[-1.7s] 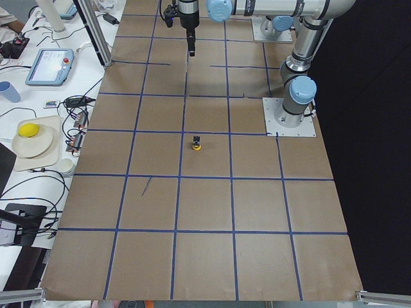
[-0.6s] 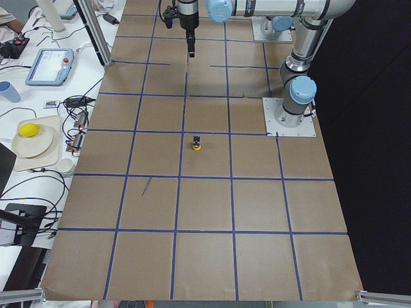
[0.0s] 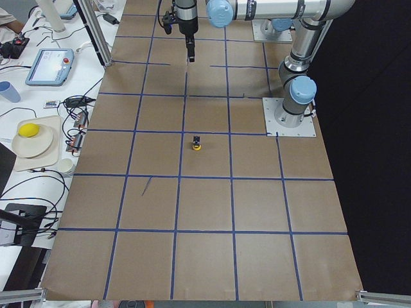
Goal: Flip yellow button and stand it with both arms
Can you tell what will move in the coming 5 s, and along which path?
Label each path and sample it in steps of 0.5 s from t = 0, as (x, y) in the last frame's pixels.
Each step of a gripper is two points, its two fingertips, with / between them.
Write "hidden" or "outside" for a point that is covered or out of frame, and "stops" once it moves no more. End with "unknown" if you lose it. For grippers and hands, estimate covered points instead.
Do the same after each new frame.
yellow button with black body: (196, 143) (196, 143) (196, 143) (196, 143) (196, 143) (196, 143) (193, 132) (185, 106) hidden hidden hidden
robot's left gripper: (191, 81)/(188, 68) (192, 109)/(191, 94) (194, 133)/(195, 117) (194, 147)/(196, 131) (196, 149)/(198, 133) (197, 146)/(198, 138) (194, 140)/(195, 133) (184, 104)/(186, 97) (176, 50)/(178, 42) (185, 13)/(186, 5) (196, 2)/outside

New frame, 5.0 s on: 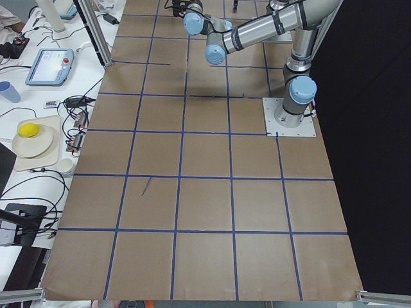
robot's left gripper: (196, 2)/outside outside outside outside outside outside outside outside (199, 1)/outside (191, 6)/outside (186, 24)/(183, 5)

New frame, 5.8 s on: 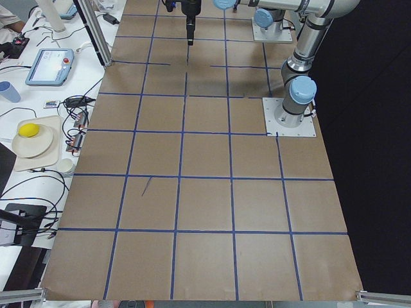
robot's right gripper: outside outside outside outside (204, 0)/outside (205, 2)/(200, 1) (205, 3)/(200, 2) (206, 3)/(199, 1) outside outside outside

